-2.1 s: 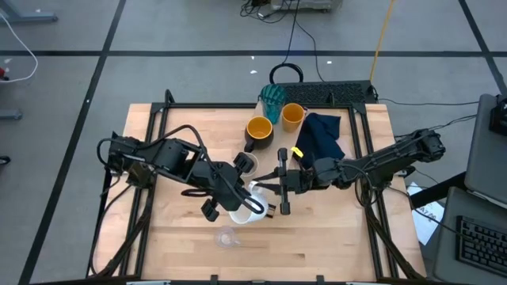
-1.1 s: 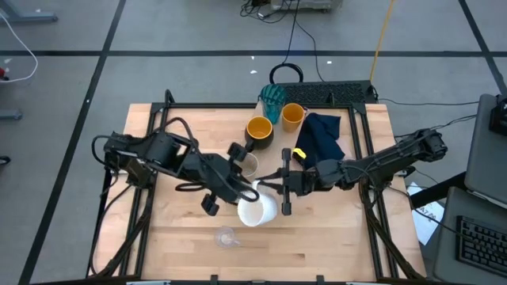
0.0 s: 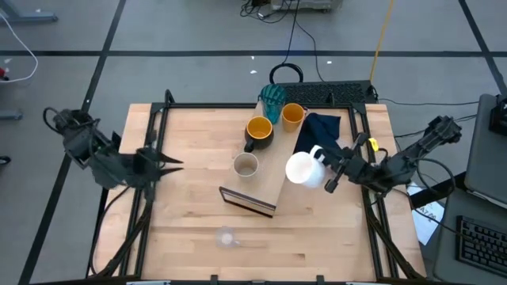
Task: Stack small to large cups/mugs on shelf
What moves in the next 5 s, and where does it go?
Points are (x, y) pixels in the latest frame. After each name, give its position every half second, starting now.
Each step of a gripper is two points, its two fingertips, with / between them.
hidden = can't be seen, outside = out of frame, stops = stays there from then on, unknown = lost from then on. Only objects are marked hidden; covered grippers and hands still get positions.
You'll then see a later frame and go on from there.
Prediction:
white mug: (306, 169) (312, 158) (307, 152) (295, 157) (289, 157) (285, 157) (285, 156) (283, 153) stops
robot's left gripper: (185, 162)/(185, 167) (189, 169)/(189, 173) (195, 175)/(195, 180) stops
robot's right gripper: (318, 146)/(318, 145) (327, 139)/(327, 139) (322, 136)/(323, 136) (309, 139)/(309, 139) (301, 141)/(301, 141) (298, 140)/(298, 140) (298, 139)/(298, 139) (295, 138)/(295, 138) (294, 135)/(294, 135) stops

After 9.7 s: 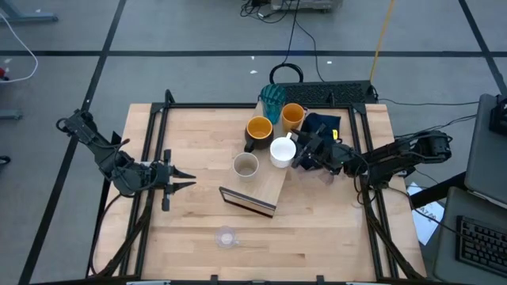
robot's left gripper: (196, 178)/(196, 182) (196, 178)/(196, 182) (196, 178)/(196, 182) (196, 178)/(196, 182) (197, 177)/(197, 182) (202, 183)/(202, 187) (201, 188)/(201, 192) (198, 196)/(197, 200) (196, 199)/(195, 204) stops
robot's right gripper: (286, 134)/(290, 129) (286, 136)/(290, 131) (290, 137)/(294, 131) (301, 139)/(304, 133) (322, 178)/(321, 170) (322, 220)/(318, 212) (284, 231)/(284, 222) (266, 245)/(266, 237) (253, 251)/(254, 243) (245, 247)/(246, 240) (244, 252)/(243, 243)

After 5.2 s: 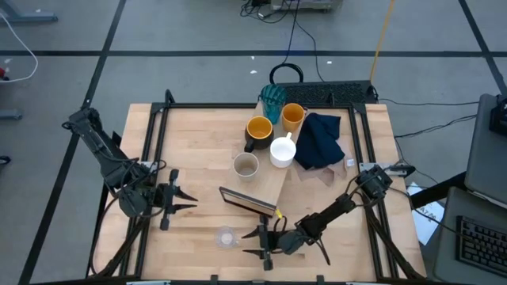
small clear cup: (227, 237) (227, 237) (227, 237) (227, 237) (227, 237) (228, 235) (235, 236) (263, 184) (277, 177) (275, 179) (272, 181)
robot's right gripper: (242, 250)/(242, 239) (239, 248)/(239, 235) (236, 251)/(235, 238) (235, 248)/(235, 239) (235, 244)/(235, 243) (235, 244)/(235, 244) (247, 244)/(247, 243) (273, 196)/(273, 195) (285, 188)/(285, 188) (283, 191)/(283, 190) (279, 191)/(279, 190)

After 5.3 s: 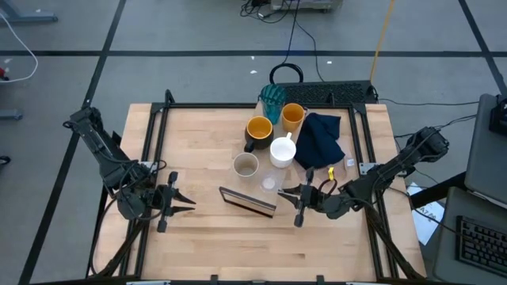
robot's left gripper: (196, 204)/(195, 209) (196, 204)/(195, 209) (196, 205)/(195, 209) (196, 205)/(195, 210) (197, 206)/(196, 211) (181, 182)/(180, 186) (165, 163)/(163, 167) (169, 180)/(167, 184) (176, 203)/(173, 207) (194, 184)/(193, 188) (198, 166)/(197, 170)
robot's right gripper: (278, 192)/(278, 191) (276, 196)/(278, 190) (280, 202)/(281, 193) (309, 224)/(306, 213) (345, 266)/(337, 258) (339, 197)/(336, 187) (336, 182)/(335, 172) (333, 173)/(334, 163) (332, 168)/(333, 159) (330, 168)/(332, 159) (327, 172)/(328, 163)

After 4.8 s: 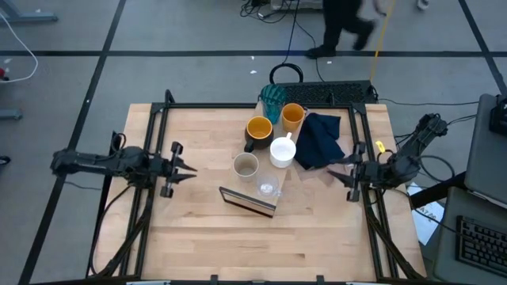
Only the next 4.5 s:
robot's left gripper: (198, 172)/(197, 176) (196, 164)/(195, 168) (196, 160)/(196, 164) stops
robot's right gripper: (328, 171)/(329, 161) (326, 172)/(328, 163) (326, 173)/(328, 164) (326, 173)/(328, 163) (332, 196)/(329, 186) (349, 218)/(342, 210) (355, 212)/(348, 204) (334, 192)/(330, 183) (324, 176)/(322, 168) (318, 178)/(317, 170)

